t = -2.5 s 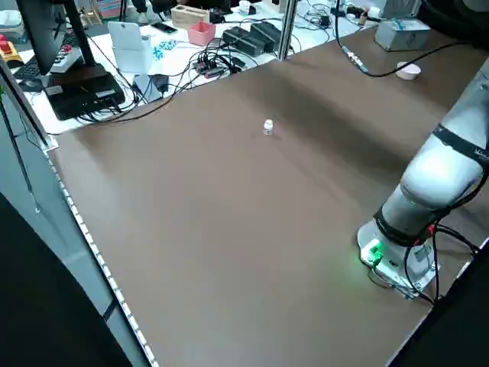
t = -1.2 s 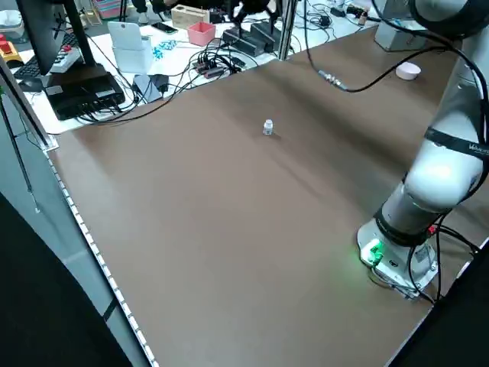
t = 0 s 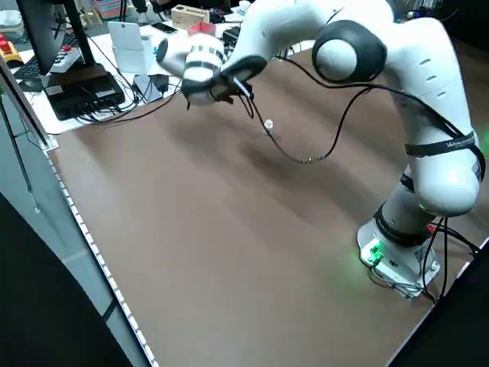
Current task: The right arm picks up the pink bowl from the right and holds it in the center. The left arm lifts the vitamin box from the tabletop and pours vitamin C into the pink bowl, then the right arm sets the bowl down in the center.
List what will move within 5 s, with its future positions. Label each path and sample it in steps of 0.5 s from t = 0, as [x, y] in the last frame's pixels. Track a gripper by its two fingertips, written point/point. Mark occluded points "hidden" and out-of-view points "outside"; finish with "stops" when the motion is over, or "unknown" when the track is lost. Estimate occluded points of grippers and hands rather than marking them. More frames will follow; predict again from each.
small white vitamin bottle: [268, 127] [268, 127] [268, 127] [268, 127] [268, 127] [268, 127] [269, 128] [269, 123] [270, 113] [279, 93] [295, 67]
pale pink bowl: hidden hidden [408, 70] [409, 70] [410, 70] [405, 59] [399, 43] [391, 40] [383, 44] hidden hidden
left gripper: [231, 103]/[189, 109] [252, 114]/[221, 109] [265, 128]/[243, 115] [272, 135]/[254, 119] [276, 137]/[260, 120] [277, 136]/[263, 123] [276, 134]/[265, 125] [276, 128]/[266, 120] [275, 118]/[266, 111] [284, 98]/[276, 91] [299, 71]/[291, 64]
right gripper: [410, 50]/[400, 46] [418, 64]/[407, 59] [419, 69]/[411, 64] [418, 70]/[413, 66] [417, 68]/[414, 66] [414, 56]/[412, 55] [410, 41]/[407, 40] [405, 36]/[402, 35] [398, 38]/[395, 37] [393, 40]/[390, 39] [387, 41]/[384, 40]

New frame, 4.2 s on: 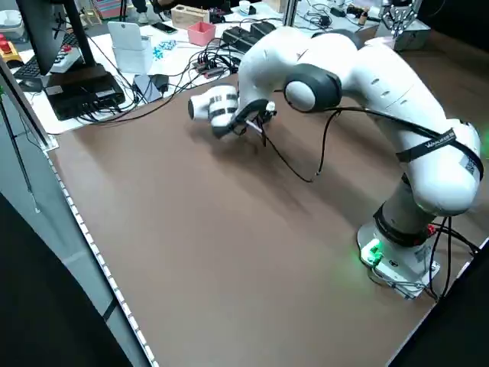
small white vitamin bottle: [270, 109] [285, 83] [302, 57] [326, 41] hidden hidden hidden hidden hidden hidden hidden
pale pink bowl: [380, 46] hidden hidden [368, 53] [368, 57] [368, 62] [368, 62] [368, 59] stops
left gripper: [275, 114]/[267, 107] [290, 87]/[282, 80] [306, 62]/[298, 55] [330, 47]/[324, 38] [346, 38]/[340, 30] [362, 29]/[356, 23] [372, 25]/[366, 19] [378, 23]/[372, 17] [382, 22]/[376, 16] [379, 26]/[375, 19] [377, 28]/[374, 21]
right gripper: [396, 39]/[393, 38] [390, 40]/[387, 39] [386, 42]/[383, 41] [385, 48]/[382, 47] [385, 52]/[382, 51] [385, 57]/[382, 56] [385, 56]/[382, 55] [386, 53]/[383, 53] stops

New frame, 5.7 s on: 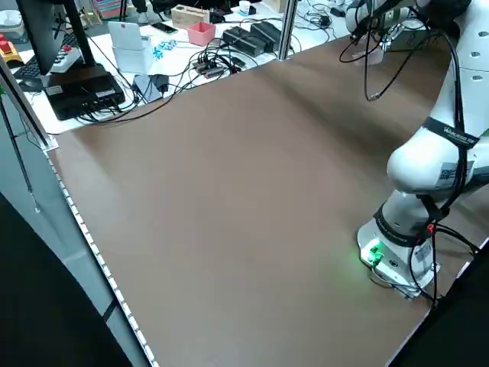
left gripper: [374, 31]/[372, 23] [372, 32]/[372, 24] [371, 33]/[372, 25] [370, 34]/[372, 26] [369, 34]/[371, 27] [368, 36]/[371, 28] [368, 38]/[370, 30] [366, 40]/[369, 32] [365, 41]/[368, 34] stops

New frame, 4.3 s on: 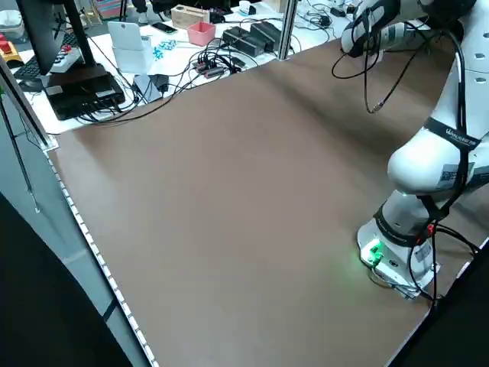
left gripper: [364, 42]/[368, 34] [366, 40]/[366, 32] [368, 38]/[364, 31] [340, 49]/[334, 41] [312, 59]/[304, 52] [291, 79]/[283, 73] [275, 106]/[267, 99] [274, 117]/[265, 111] [273, 128]/[263, 122] [270, 129]/[256, 118] [266, 121]/[246, 107]
right gripper: [386, 50]/[383, 49] [385, 50]/[382, 49] [385, 50]/[382, 50] [384, 53]/[381, 52] [383, 55]/[379, 54] [381, 57]/[378, 56] [379, 59]/[376, 58] [373, 63]/[370, 62] [368, 67]/[364, 66] [362, 78]/[359, 77] [358, 87]/[355, 86]

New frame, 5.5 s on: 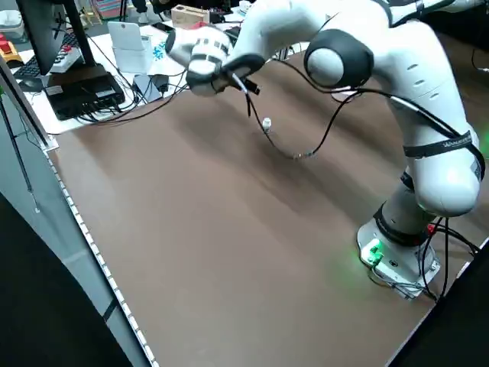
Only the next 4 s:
left gripper: [258, 92]/[228, 81] [271, 71]/[240, 67] [283, 50]/[251, 54] [299, 26]/[270, 28] outside outside outside outside outside
right gripper: [359, 91]/[352, 88] [361, 85]/[353, 82] [364, 79]/[353, 76] outside outside outside outside outside outside

